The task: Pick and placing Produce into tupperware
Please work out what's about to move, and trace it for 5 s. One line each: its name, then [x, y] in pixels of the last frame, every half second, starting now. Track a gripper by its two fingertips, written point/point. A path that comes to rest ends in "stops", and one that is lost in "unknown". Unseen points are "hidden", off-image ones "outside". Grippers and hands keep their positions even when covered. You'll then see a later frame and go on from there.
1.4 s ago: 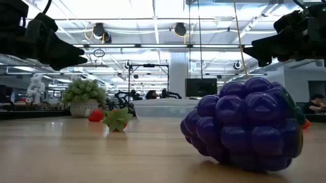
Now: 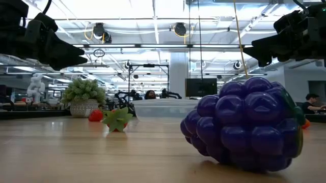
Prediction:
robot's left gripper: [88, 59]/[84, 52] [88, 59]/[84, 52] [88, 59]/[85, 48] [89, 50]/[86, 37] [89, 50]/[86, 35] [89, 51]/[86, 36] [87, 61]/[85, 48] [87, 62]/[85, 48] [87, 62]/[86, 49] [86, 65]/[85, 53] [86, 65]/[85, 53]
robot's right gripper: [253, 50]/[245, 56] [252, 45]/[245, 53] [252, 42]/[245, 53] [261, 4]/[251, 16] outside outside outside outside outside/[226, 1] [230, 42]/[225, 44] [229, 69]/[223, 68]

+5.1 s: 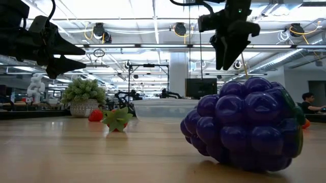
robot's right gripper: [225, 69]/[219, 68] [218, 75]/[215, 76] [228, 102]/[223, 100] [223, 105]/[219, 103] [222, 104]/[219, 103] [222, 105]/[219, 103] [224, 109]/[220, 107] [223, 109]/[221, 107] [223, 117]/[220, 114] [226, 122]/[223, 119] [228, 117]/[226, 115]

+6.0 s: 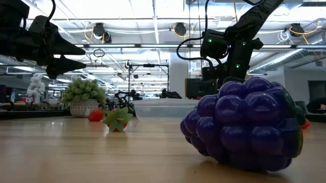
pink toy fruit: hidden hidden hidden hidden [178, 64] [175, 88] [177, 106] [176, 114] [180, 115] stops
robot's left gripper: [86, 66]/[85, 53] [86, 66]/[85, 53] [86, 66]/[85, 53] [86, 66]/[85, 53] [86, 65]/[85, 53] [86, 66]/[85, 53] [86, 66]/[85, 53] [86, 65]/[85, 53] [86, 65]/[85, 53] [85, 68]/[81, 53] [95, 27]/[95, 17]
robot's right gripper: [222, 115]/[221, 114] [222, 115]/[221, 114] [222, 114]/[222, 114] [215, 101]/[214, 101] [187, 65]/[186, 66] [175, 88]/[174, 87] [178, 105]/[176, 104] [177, 105]/[175, 104] [171, 96]/[169, 94] [150, 33]/[150, 31] outside

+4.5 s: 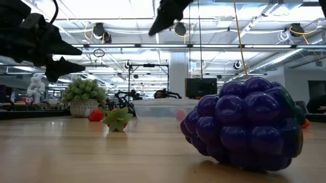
robot's left gripper: [85, 68]/[81, 53] [95, 27]/[95, 17] [85, 69]/[89, 70] [92, 77]/[97, 79] [94, 80]/[100, 82] [94, 94]/[100, 96] [96, 96]/[103, 98] [91, 115]/[97, 121] [94, 118]/[99, 124] [95, 118]/[100, 124] [96, 119]/[99, 123]
robot's right gripper: [150, 33]/[150, 31] outside outside outside outside outside outside stops

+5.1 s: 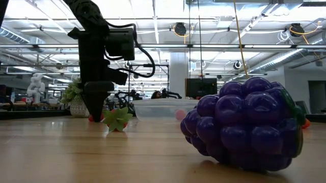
red toy strawberry: [98, 115] [98, 115] [99, 115] [99, 115] [100, 115] [101, 115] [102, 115] [103, 112] [111, 95] [131, 63] [146, 69]
robot's left gripper: [96, 119]/[99, 123] [96, 108]/[99, 111] [99, 103]/[102, 105] [98, 106]/[103, 109] [99, 115]/[104, 119] [99, 117]/[103, 121] [100, 118]/[103, 120] [100, 117]/[103, 119] [106, 96]/[108, 97] [130, 64]/[131, 64] [149, 65]/[152, 64]

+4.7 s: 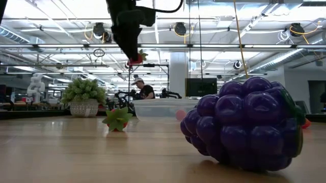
red toy strawberry: [137, 58] [152, 75] [153, 91] [154, 107] [153, 108] [152, 109] [152, 111] stops
robot's left gripper: [136, 62]/[138, 61] [150, 80]/[153, 80] [157, 101]/[160, 101] [153, 105]/[156, 106] [151, 107]/[154, 108] [150, 111]/[153, 112] [150, 111]/[154, 112] [151, 104]/[156, 104] [141, 47]/[146, 40] [107, 36]/[108, 25] [107, 77]/[104, 76]

